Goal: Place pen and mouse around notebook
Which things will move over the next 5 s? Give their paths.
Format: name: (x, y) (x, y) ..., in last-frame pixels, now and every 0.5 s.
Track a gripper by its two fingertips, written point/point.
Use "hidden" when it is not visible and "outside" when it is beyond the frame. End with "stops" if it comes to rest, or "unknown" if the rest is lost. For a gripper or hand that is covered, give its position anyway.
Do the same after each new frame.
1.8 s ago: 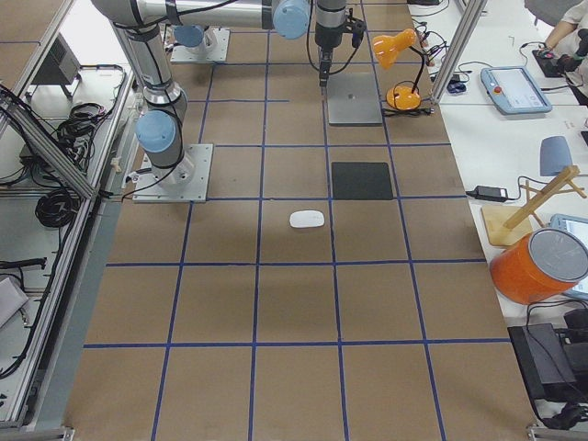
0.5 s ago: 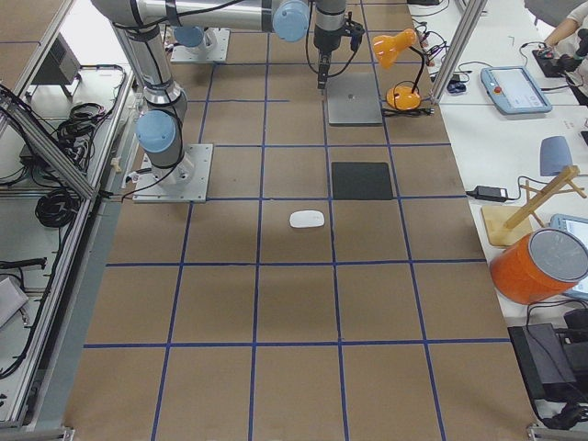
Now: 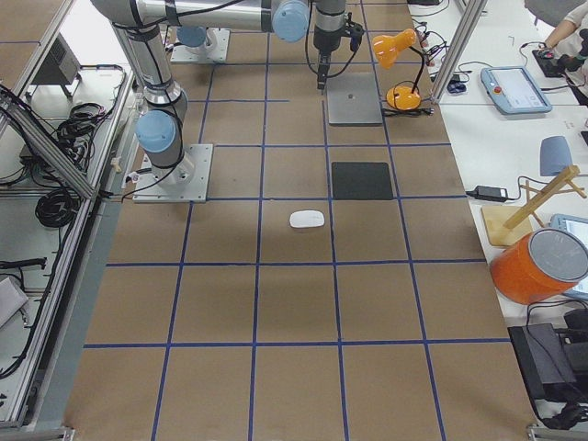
white computer mouse: (307, 219) (307, 219) (307, 219) (307, 219) (307, 219) (307, 219) (307, 219) (307, 219) (320, 208) (349, 185) (368, 170)
pink pen: hidden hidden hidden hidden (299, 16) (299, 16) (299, 16) (299, 16) (301, 12) (307, 6) (313, 5)
right gripper: (321, 90)/(322, 84) (323, 106)/(324, 100) (325, 122)/(327, 115) (323, 162)/(325, 154) (318, 209)/(320, 200) (312, 222)/(314, 212) (311, 227)/(312, 215) (312, 228)/(314, 215) (326, 217)/(327, 203) (355, 194)/(356, 180) (374, 178)/(375, 165)

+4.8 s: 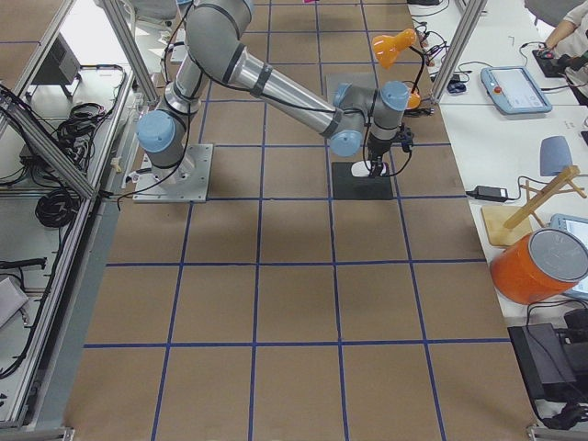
pink pen: (311, 1) (319, 13) (327, 25) (322, 44) (315, 65) (311, 74) (307, 83) (303, 92) (303, 95) stops
left gripper: outside outside (332, 27)/(327, 24) (325, 43)/(320, 41) (318, 63)/(313, 62) (314, 71)/(308, 71) (311, 80)/(304, 79) (307, 88)/(300, 87) (307, 91)/(301, 90) (313, 83)/(304, 81) (321, 74)/(306, 72)
right gripper: (375, 177)/(376, 164) (374, 179)/(375, 167) (372, 182)/(373, 169) (372, 184)/(373, 170) (371, 185)/(372, 171) (367, 167)/(368, 154) (363, 147)/(364, 137) (358, 128)/(359, 119) (336, 94)/(337, 87) (333, 87)/(334, 81) (334, 83)/(335, 77)

